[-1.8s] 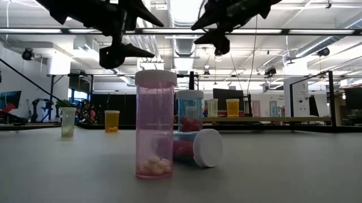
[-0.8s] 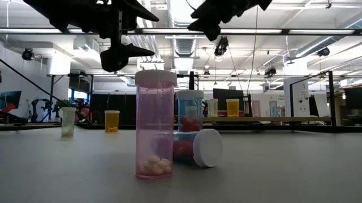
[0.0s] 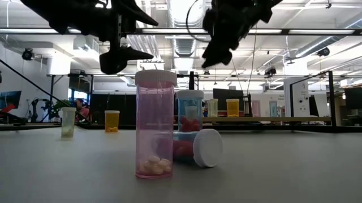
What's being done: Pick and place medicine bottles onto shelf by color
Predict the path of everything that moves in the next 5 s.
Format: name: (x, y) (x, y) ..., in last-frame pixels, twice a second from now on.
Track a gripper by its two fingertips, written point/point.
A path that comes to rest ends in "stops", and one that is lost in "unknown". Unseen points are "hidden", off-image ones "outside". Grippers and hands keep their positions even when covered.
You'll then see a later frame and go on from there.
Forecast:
robot's right gripper: (203, 57)/(202, 67) (198, 83)/(197, 90) (195, 103)/(195, 108) (191, 106)/(192, 111) (188, 103)/(192, 108) (191, 105)/(202, 111) (187, 102)/(200, 109) (186, 103)/(199, 111) (190, 108)/(203, 115) (178, 93)/(189, 100) (184, 93)/(195, 103)

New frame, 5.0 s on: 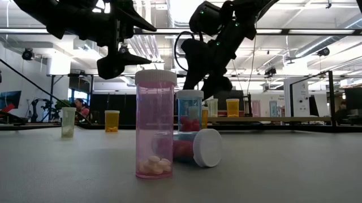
orange pill bottle: (200, 120) (200, 120) (200, 120) (200, 120) (200, 120) (200, 120) (213, 85) (243, 95) (238, 105) stops
robot's right gripper: (184, 93)/(195, 103) (187, 94)/(199, 104) (193, 98)/(201, 105) (194, 110)/(201, 113) (193, 113)/(200, 116) (195, 112)/(199, 114) (210, 76)/(212, 81) (238, 90)/(244, 91) (232, 100)/(240, 99) (227, 103)/(235, 102) (232, 104)/(240, 103)

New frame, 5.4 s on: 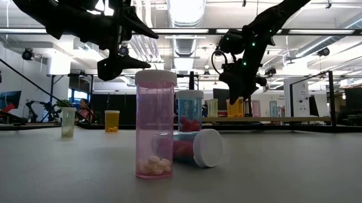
robot's left gripper: (149, 65)/(156, 40) (149, 65)/(156, 40) (149, 65)/(156, 40) (150, 66)/(156, 41) (150, 52)/(151, 20) outside outside outside outside outside outside
robot's right gripper: (232, 104)/(239, 103) (232, 104)/(239, 103) (234, 106)/(242, 104) (232, 91)/(242, 90) (225, 46)/(233, 54) (221, 30)/(227, 41) (212, 13)/(215, 30) outside/(209, 2) outside outside outside

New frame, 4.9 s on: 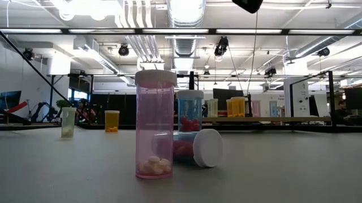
robot's left gripper: outside outside outside outside outside outside (118, 87)/(128, 84) (151, 100)/(156, 99) (151, 119)/(155, 119) (155, 120)/(160, 119) (158, 118)/(166, 118)
robot's right gripper: outside outside/(220, 19) outside outside outside/(224, 4) outside outside outside/(238, 1) outside/(236, 9) (232, 8)/(235, 16) (232, 9)/(235, 16)

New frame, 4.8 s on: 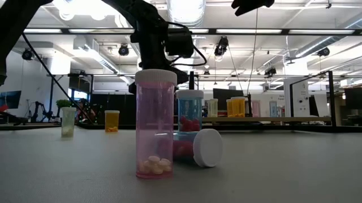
robot's left gripper: (156, 119)/(162, 119) (150, 109)/(158, 107) (125, 76)/(134, 73) (107, 51)/(117, 46) (99, 56)/(109, 52) (100, 58)/(110, 53) (100, 58)/(110, 53) (100, 58)/(110, 53) (100, 58)/(111, 53) (102, 57)/(112, 52) (102, 57)/(113, 52)
robot's right gripper: (232, 9)/(235, 16) (232, 9)/(235, 16) (215, 20)/(220, 26) (181, 33)/(181, 40) (165, 72)/(169, 78) (161, 83)/(166, 86) (160, 102)/(168, 102) (159, 100)/(167, 101) (161, 104)/(169, 104) (161, 108)/(168, 107) (159, 116)/(166, 114)

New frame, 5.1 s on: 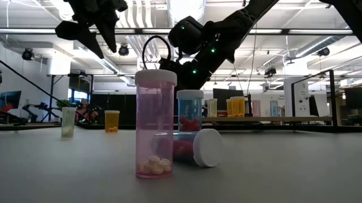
pink pill bottle: (161, 120) (161, 120) (176, 89) (219, 90) (262, 91) (263, 101) (261, 107) stops
robot's left gripper: (102, 57)/(113, 52) (102, 57)/(113, 52) (102, 57)/(113, 52) (102, 57)/(113, 52) (104, 57)/(114, 52) (106, 56)/(117, 51) (106, 56)/(117, 51) (110, 54)/(121, 49) (115, 52)/(125, 47) stops
robot's right gripper: (159, 116)/(166, 115) (161, 115)/(165, 115) (174, 80)/(178, 82) (229, 71)/(233, 73) (258, 86)/(264, 87) (262, 101)/(268, 100) (254, 102)/(260, 102) (256, 104)/(261, 104) (255, 105)/(260, 104) (256, 106)/(262, 105) (256, 103)/(264, 102)

